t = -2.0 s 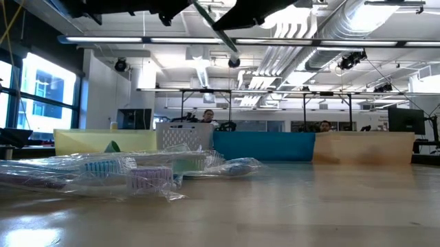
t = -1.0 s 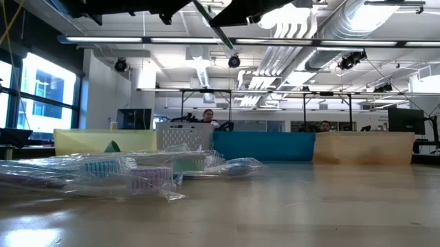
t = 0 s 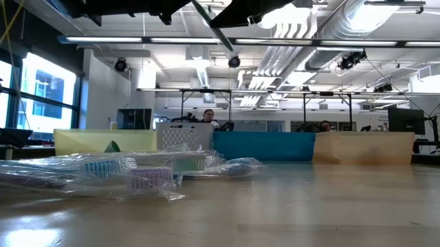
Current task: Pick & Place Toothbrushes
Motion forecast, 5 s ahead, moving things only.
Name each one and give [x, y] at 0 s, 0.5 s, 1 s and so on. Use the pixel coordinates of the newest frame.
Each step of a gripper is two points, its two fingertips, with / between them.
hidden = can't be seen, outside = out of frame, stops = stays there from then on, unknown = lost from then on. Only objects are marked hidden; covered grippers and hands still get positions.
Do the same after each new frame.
teal wrapped toothbrush: [210, 21] [195, 43] [187, 85] [187, 116] [182, 123] [171, 133] stops
robot's left gripper: outside [195, 23]/[195, 23] [185, 67]/[185, 66] [194, 101]/[194, 101] [186, 107]/[192, 106] [181, 93]/[187, 92] [195, 84]/[197, 83] [198, 80]/[198, 80] [198, 79]/[198, 79] [198, 79]/[198, 79] [184, 60]/[184, 60]
robot's right gripper: [212, 24]/[214, 25] [234, 36]/[237, 35] [236, 39]/[238, 42] [238, 40]/[239, 44] [239, 41]/[240, 44] [239, 42]/[241, 45] [239, 42]/[241, 45] [236, 38]/[240, 44] [226, 23]/[231, 32] [225, 23]/[232, 31] [229, 28]/[232, 34]

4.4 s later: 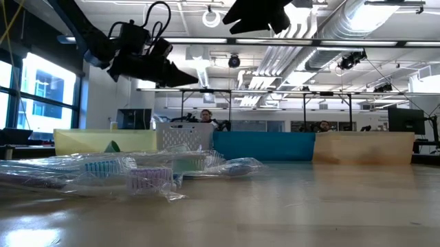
dark green toothbrush: [113, 150] [113, 150] [113, 150] [113, 150] [113, 150] [113, 150] [113, 150] [111, 150] [101, 148] stops
robot's left gripper: [198, 81]/[198, 81] [188, 64]/[188, 63] [171, 61]/[170, 61] [157, 70]/[157, 70] [137, 84]/[137, 84] [128, 116]/[128, 116] [119, 141]/[119, 141] [113, 156]/[113, 156] [103, 155]/[103, 155] [128, 127]/[128, 127] [123, 140]/[123, 140]
robot's right gripper: [225, 23]/[232, 31] [227, 25]/[231, 32] [239, 43]/[240, 48] [246, 46]/[244, 52] [246, 46]/[244, 52] [245, 45]/[244, 52] [245, 44]/[243, 51] [244, 44]/[243, 51] stops

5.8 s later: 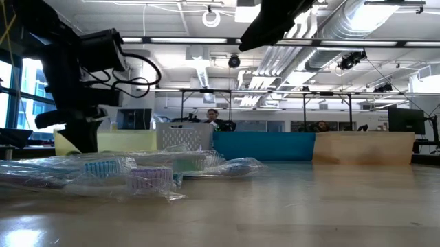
dark green toothbrush: [84, 155] [99, 152] [91, 154] [82, 155] stops
pink wrapped toothbrush: [148, 157] [148, 157] [148, 157] [148, 157] [148, 157] [148, 157] [148, 157] [149, 157] [152, 156] [170, 150] [193, 135]
pale wrapped toothbrush: [151, 154] [151, 154] [151, 154] [151, 154] [151, 154] [151, 154] [151, 154] [152, 154] [154, 153] [167, 146] [178, 135]
robot's left gripper: [91, 161]/[91, 161] [78, 158]/[78, 158] [121, 116]/[121, 116] [120, 120]/[120, 120] [110, 123]/[109, 123] [110, 146]/[92, 147] [116, 159]/[98, 161] [107, 171]/[88, 173] [121, 166]/[113, 167] [142, 159]/[140, 159] [165, 141]/[163, 142]

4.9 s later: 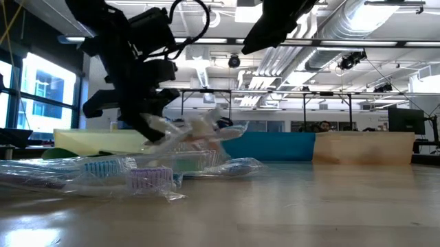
pink wrapped toothbrush: [190, 138] [207, 115] [224, 93] [235, 76] [227, 80] [195, 86] [158, 82] [123, 101] [112, 113] [118, 127] hidden
pale wrapped toothbrush: [179, 134] [170, 136] [162, 138] [168, 160] stops
robot's left gripper: [161, 145]/[159, 145] [182, 124]/[181, 125] [195, 107]/[194, 108] [204, 95]/[203, 95] [199, 95]/[198, 96] [175, 92]/[174, 92] [129, 72]/[128, 72] [104, 92]/[104, 93] [89, 110]/[89, 110] [102, 120]/[102, 121] [102, 142]/[103, 142]
robot's right gripper: [245, 45]/[244, 52] [243, 45]/[243, 52] [230, 39]/[234, 42] [237, 51]/[241, 53] [255, 69]/[258, 68] [265, 77]/[269, 76] [269, 80]/[273, 79] [264, 76]/[268, 76] stops

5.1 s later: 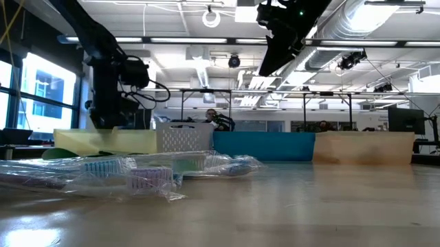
robot's left gripper: [103, 141]/[103, 142] [103, 141]/[104, 142] [104, 139]/[107, 143] [106, 138]/[110, 143] [109, 130]/[112, 135] [121, 108]/[123, 112] [156, 73]/[156, 76] [169, 54]/[164, 58] [175, 33]/[168, 37] [174, 35]/[168, 36] [182, 40]/[173, 38]
robot's right gripper: [262, 75]/[265, 76] [261, 74]/[265, 76] [261, 74]/[265, 76] [260, 73]/[263, 75] [260, 73]/[263, 75] [259, 73]/[263, 74] [259, 73]/[262, 74] [259, 73]/[262, 74] [258, 72]/[262, 74] [256, 66]/[259, 68] [260, 59]/[262, 62]

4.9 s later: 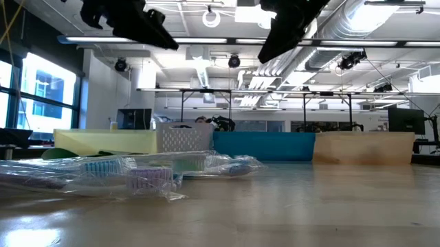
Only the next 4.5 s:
green and white wrapped toothbrush: [150, 162] [150, 162] [150, 162] [150, 162] [150, 162] [153, 158] [161, 140] [171, 98] [180, 65] [186, 58]
robot's left gripper: [177, 49]/[169, 48] [170, 45]/[156, 39] [149, 95]/[134, 91] [137, 144]/[125, 144] [132, 172]/[121, 174] [127, 177]/[122, 178] [124, 168]/[122, 168] [149, 102]/[148, 101] [160, 75]/[160, 75] [181, 60]/[181, 59]

